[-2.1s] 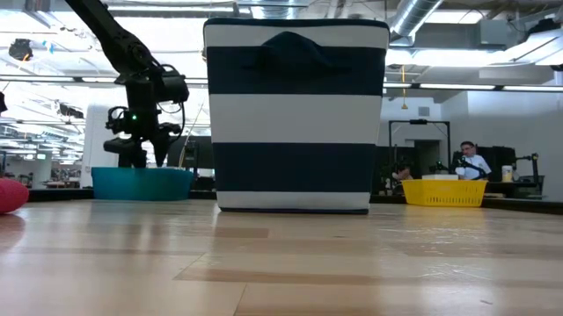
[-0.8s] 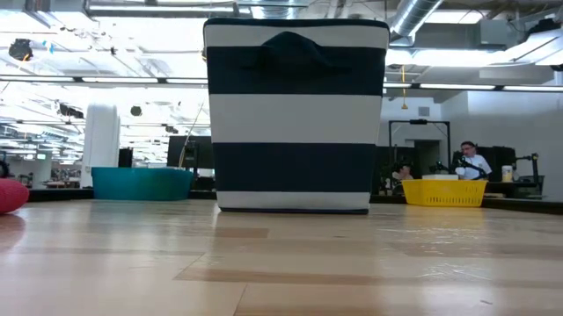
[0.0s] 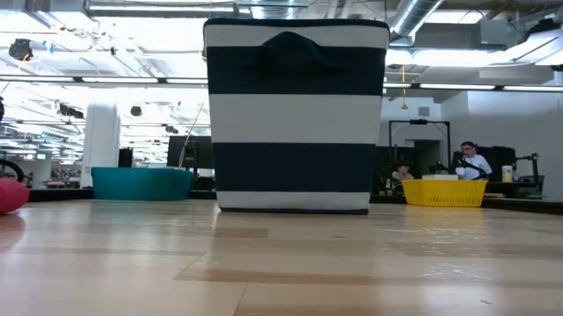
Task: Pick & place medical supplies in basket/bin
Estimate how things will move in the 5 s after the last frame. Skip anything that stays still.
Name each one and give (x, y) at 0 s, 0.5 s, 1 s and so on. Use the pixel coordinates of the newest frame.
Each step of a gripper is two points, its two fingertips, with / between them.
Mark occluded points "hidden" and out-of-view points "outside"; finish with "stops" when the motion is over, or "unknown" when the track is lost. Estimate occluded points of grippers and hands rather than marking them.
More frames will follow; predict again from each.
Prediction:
red bandage roll: (7, 196) (7, 196) (7, 196) (7, 196) (47, 171) (135, 110) hidden hidden hidden hidden hidden
robot's left gripper: outside outside outside outside (20, 197)/outside (117, 153)/(111, 154) outside outside outside outside outside

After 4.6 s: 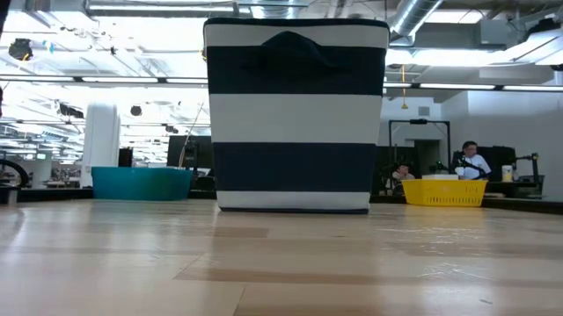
robot's right gripper: outside outside outside outside outside outside outside outside outside outside (370, 0)/(374, 10)

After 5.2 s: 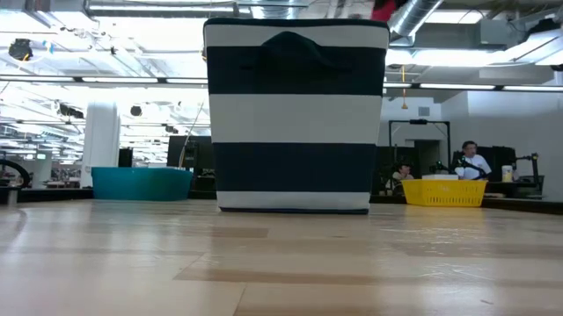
red bandage roll: (383, 11) (422, 99) (424, 126) (427, 154) (427, 162) (425, 165) (423, 165) (421, 165) (405, 176) (409, 170) (410, 171)
yellow plastic basket: (444, 192) (444, 192) (444, 192) (444, 192) (444, 192) (444, 192) (444, 192) (442, 192) (421, 192) stops
robot's right gripper: (373, 25)/(379, 31) (411, 98)/(419, 98) (413, 129)/(423, 129) (418, 151)/(429, 152) (419, 160)/(431, 160) (418, 164)/(429, 165) (421, 165)/(433, 166) (419, 163)/(431, 165) (403, 177)/(415, 178) (404, 170)/(415, 172) (403, 171)/(415, 172)

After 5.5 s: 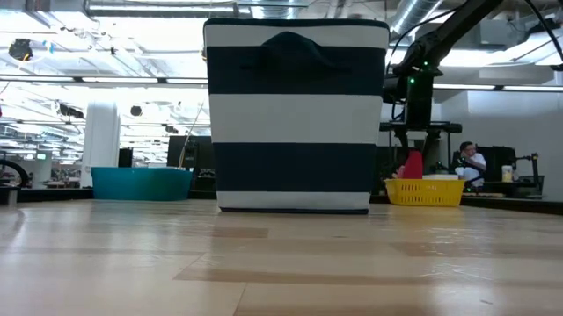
robot's right gripper: (406, 172)/(418, 172) (406, 173)/(418, 174) (406, 178)/(418, 179) (396, 177)/(417, 179) (386, 165)/(406, 168) (359, 113)/(376, 120) outside/(323, 2) outside outside (537, 21)/outside outside

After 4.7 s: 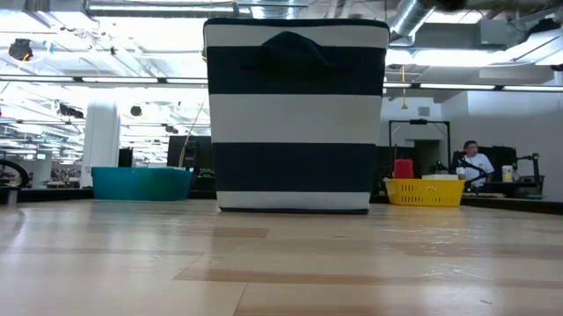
robot's right gripper: (497, 42)/outside outside (549, 172)/outside outside (560, 278)/outside outside outside outside outside outside outside

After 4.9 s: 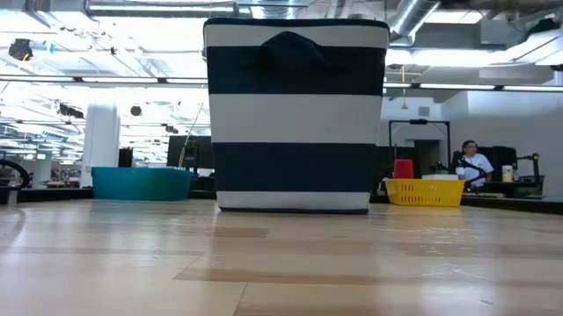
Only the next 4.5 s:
green bandage roll: hidden hidden hidden hidden hidden (431, 125) (433, 148) (432, 166) (427, 178) (425, 179)
robot's right gripper: outside outside outside (432, 26)/(445, 34) (436, 76)/(449, 74) (424, 119)/(436, 118) (422, 144)/(435, 144) (425, 160)/(438, 160) (418, 175)/(430, 175) (415, 176)/(428, 176)

